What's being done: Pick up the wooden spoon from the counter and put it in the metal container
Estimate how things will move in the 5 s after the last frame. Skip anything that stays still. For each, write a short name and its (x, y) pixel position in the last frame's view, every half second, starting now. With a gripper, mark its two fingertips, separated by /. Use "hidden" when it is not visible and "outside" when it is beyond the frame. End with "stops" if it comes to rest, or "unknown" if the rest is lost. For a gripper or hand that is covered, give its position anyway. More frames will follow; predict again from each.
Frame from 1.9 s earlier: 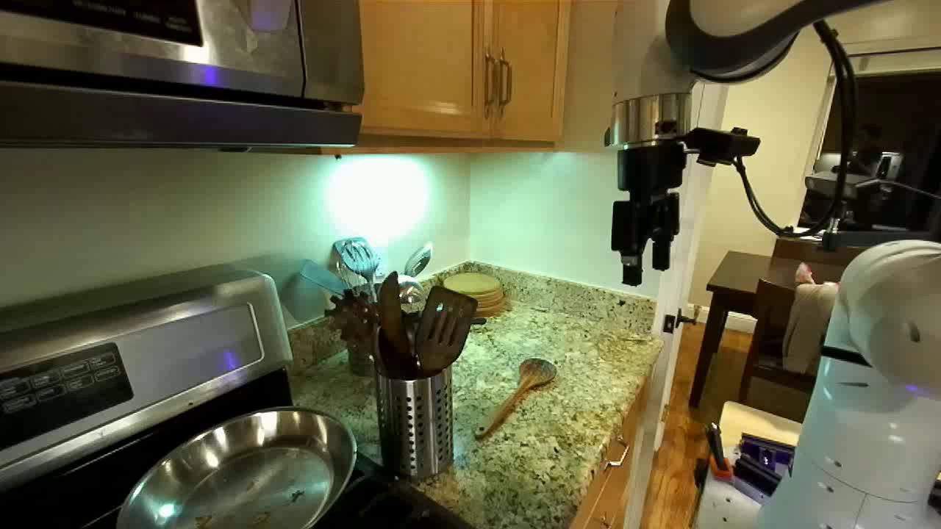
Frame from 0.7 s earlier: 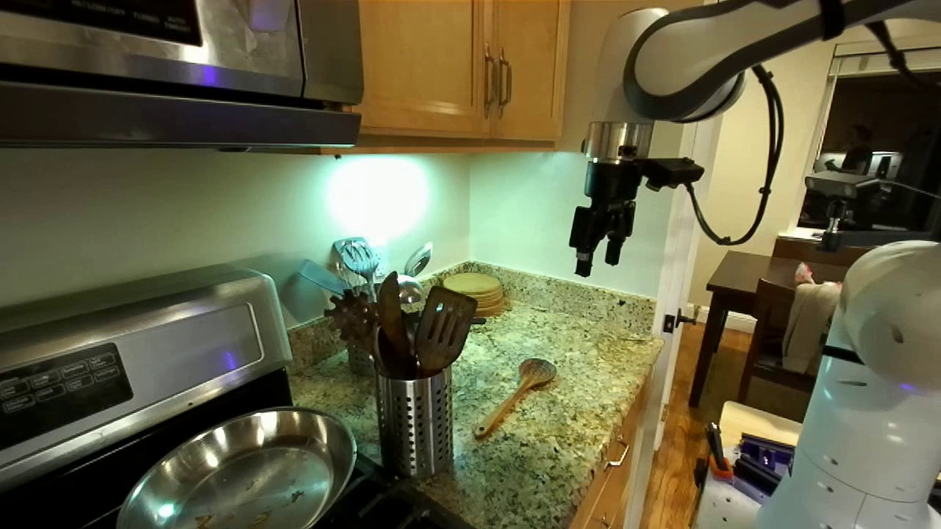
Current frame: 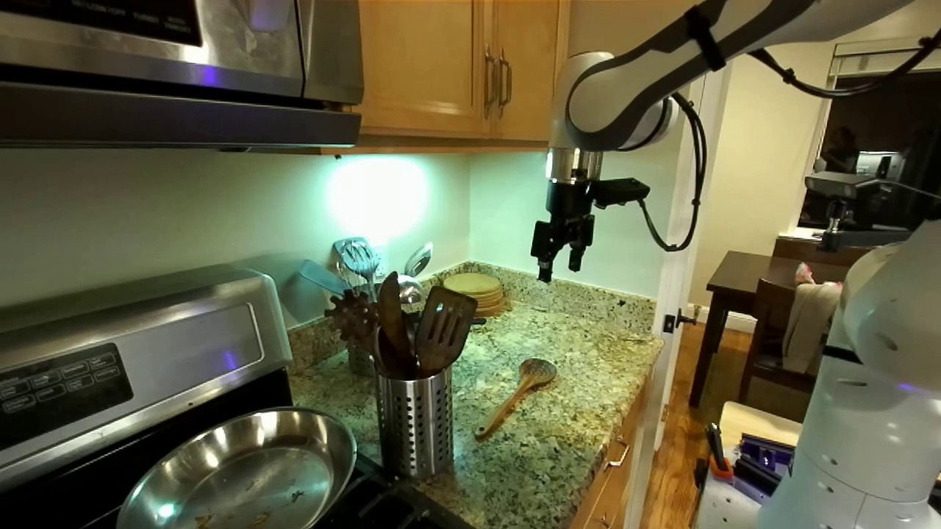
gripper: (573, 269)/(546, 279) (572, 271)/(545, 281) (564, 287)/(538, 298) (555, 314)/(532, 325) (552, 317)/(531, 329) (556, 326)/(536, 335) (555, 343)/(537, 351) (549, 358)/(532, 366) (545, 361)/(536, 365) (553, 359)/(538, 364) (549, 358)/(539, 359)

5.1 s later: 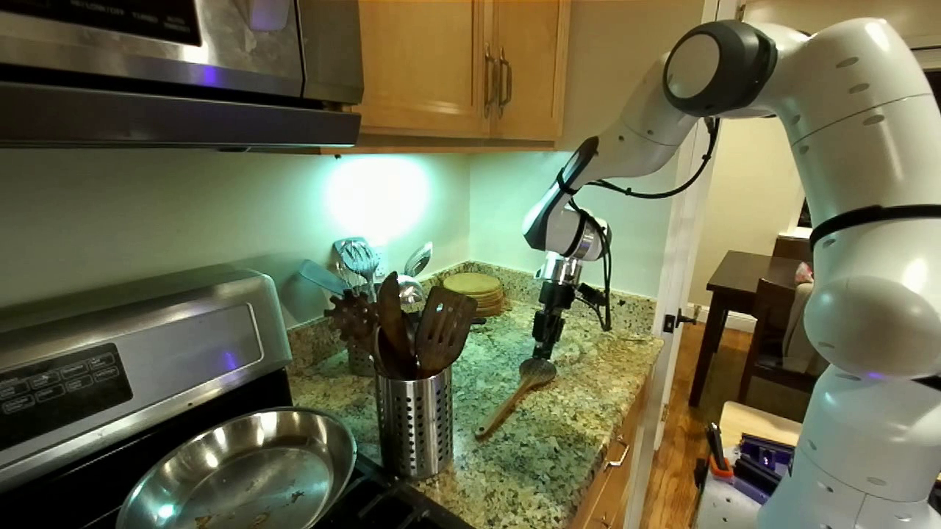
gripper: (547, 357)/(540, 358) (550, 366)/(545, 366) (549, 366)/(545, 365) (547, 365)/(546, 365) (547, 356)/(545, 356) (545, 322)/(544, 322) (541, 285)/(540, 285) (550, 305)/(545, 305) (548, 330)/(538, 331) (541, 347)/(530, 349) (542, 354)/(531, 356)

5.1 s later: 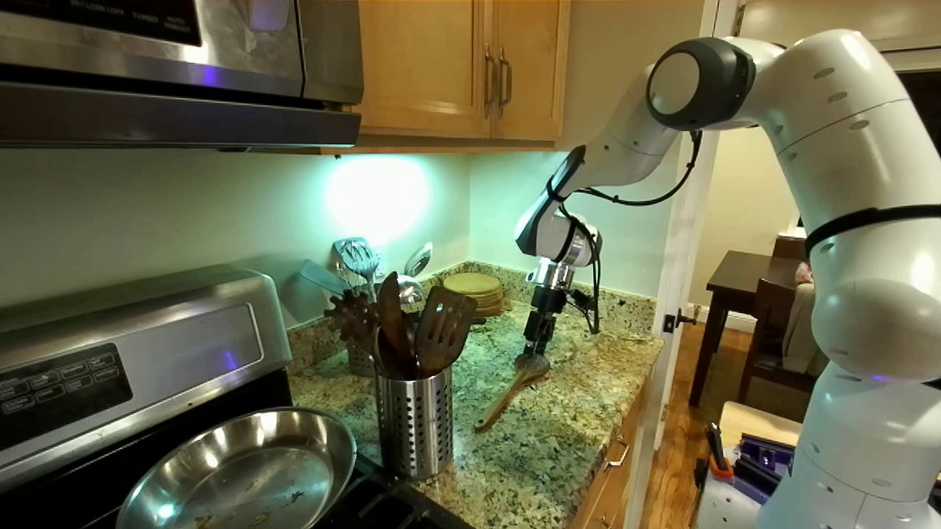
gripper: (541, 355)/(530, 357) (534, 361)/(525, 362) (542, 367)/(534, 368) (544, 370)/(540, 370) (543, 368)/(540, 368) (541, 359)/(539, 359) (537, 329)/(537, 329) (536, 322)/(534, 323) (534, 343)/(529, 345) (533, 355)/(527, 358) (530, 362)/(526, 363)

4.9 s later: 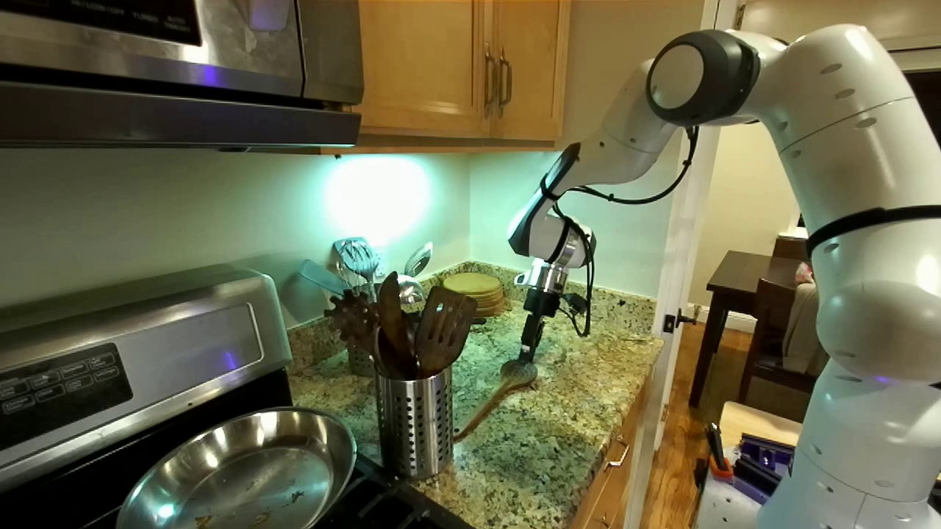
gripper: (530, 361)/(526, 363) (529, 364)/(526, 365) (528, 368)/(525, 369) (527, 373)/(525, 374) (528, 375)/(527, 375) (527, 364)/(526, 364) (534, 326)/(533, 327) (538, 326)/(536, 327) (540, 354)/(534, 356) (538, 366)/(531, 366) (533, 372)/(525, 371)

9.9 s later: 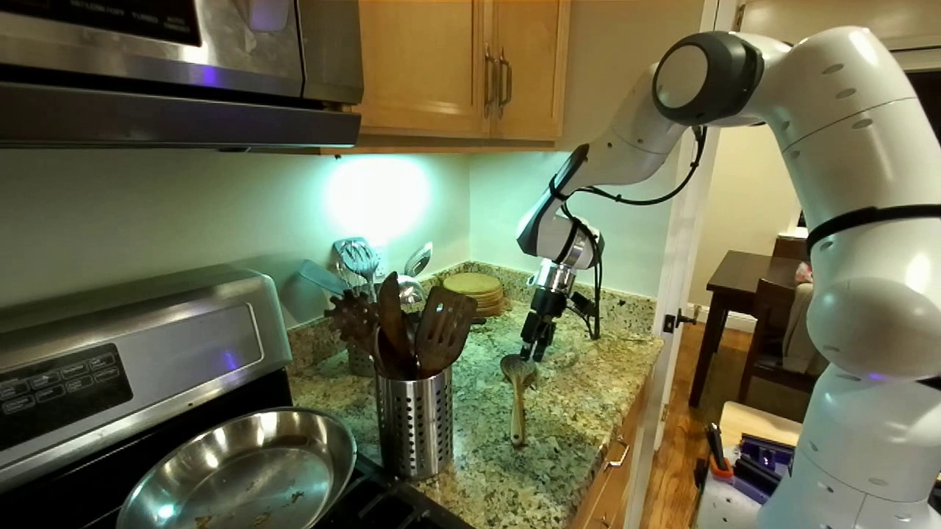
wooden slotted spoon: (518, 394) (518, 394) (518, 394) (518, 395) (518, 396) (517, 398) (516, 398) (515, 399) (514, 397) (510, 379) (501, 338)
gripper: (538, 360)/(527, 359) (533, 363)/(522, 358) (526, 363)/(517, 359) (524, 363)/(515, 359) (529, 366)/(520, 362) (531, 369)/(524, 367) (530, 368)/(523, 366) (524, 366)/(522, 366) (522, 365)/(520, 365) (520, 345)/(519, 345) (510, 296)/(509, 295)

